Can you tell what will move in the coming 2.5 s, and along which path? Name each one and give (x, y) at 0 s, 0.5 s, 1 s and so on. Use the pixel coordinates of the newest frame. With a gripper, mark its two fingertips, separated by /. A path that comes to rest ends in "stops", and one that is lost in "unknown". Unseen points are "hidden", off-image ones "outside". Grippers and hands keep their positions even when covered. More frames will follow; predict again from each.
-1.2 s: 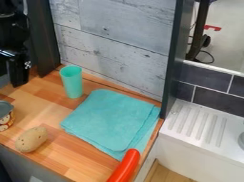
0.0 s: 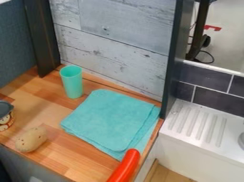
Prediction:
small printed tin can: (2, 116) (8, 112) (15, 108) (20, 105) (25, 101) (29, 98)
black robot gripper: outside outside (2, 120)/(10, 116) (3, 110)/(11, 107) (5, 94)/(13, 91) (7, 82)/(14, 78)

